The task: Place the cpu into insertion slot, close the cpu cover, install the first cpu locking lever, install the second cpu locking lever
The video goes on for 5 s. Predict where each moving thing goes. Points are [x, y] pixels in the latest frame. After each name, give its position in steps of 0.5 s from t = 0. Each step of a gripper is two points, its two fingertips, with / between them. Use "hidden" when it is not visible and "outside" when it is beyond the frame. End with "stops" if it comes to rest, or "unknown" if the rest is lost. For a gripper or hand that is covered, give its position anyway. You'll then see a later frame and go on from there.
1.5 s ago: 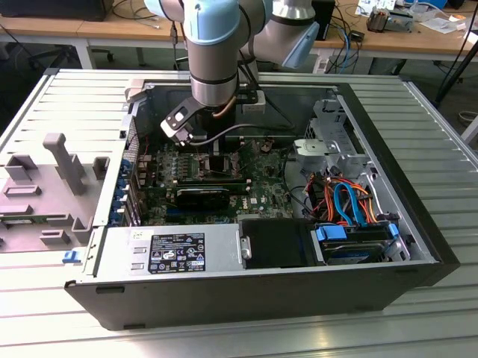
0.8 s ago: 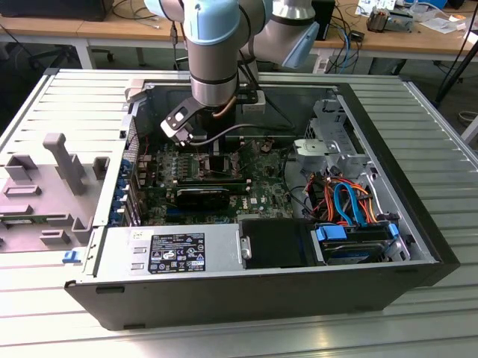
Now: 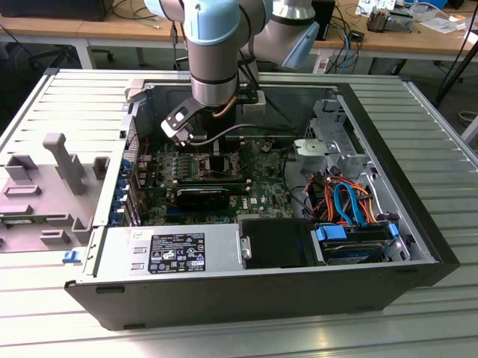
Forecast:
gripper: [218, 175]/[217, 160] [218, 176]/[217, 158] [218, 168]/[218, 151] [219, 165]/[219, 150] [223, 162]/[223, 156] [224, 161]/[224, 161] [224, 154]/[224, 154] stops

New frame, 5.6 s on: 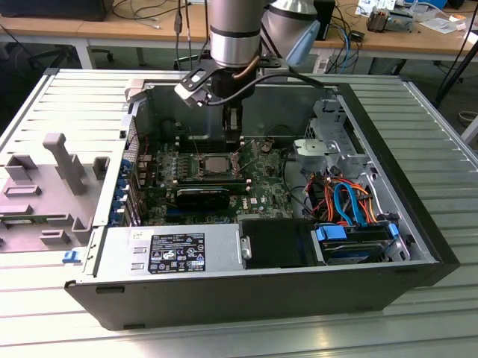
metal CPU socket cover: [247, 156] [247, 156] [247, 156] [247, 156] [247, 156] [247, 156] [247, 156] [247, 156] [244, 155] [238, 154] [229, 158]
gripper: [230, 151]/[230, 151] [235, 149]/[235, 149] [249, 148]/[249, 148] [259, 147]/[259, 147] [271, 147]/[271, 147] [272, 151]/[272, 150] [269, 150]/[269, 150] [264, 148]/[264, 148] [261, 149]/[261, 149] [251, 149]/[251, 149] [234, 150]/[234, 149]

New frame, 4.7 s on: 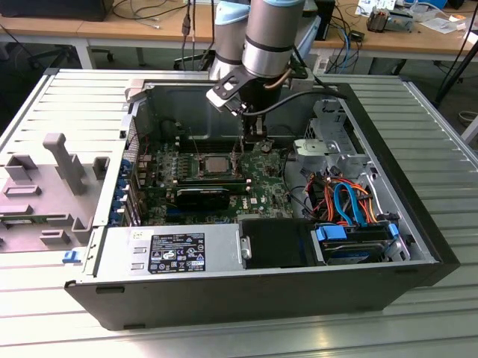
metal CPU socket cover: [237, 153] [223, 161] [218, 164] stops
gripper: [245, 149]/[245, 149] [230, 150]/[230, 149] [219, 153]/[219, 153] [215, 157]/[215, 157] [210, 161]/[210, 161] [210, 163]/[210, 163] [210, 161]/[210, 161] [219, 160]/[219, 159] [221, 156]/[221, 156] stops

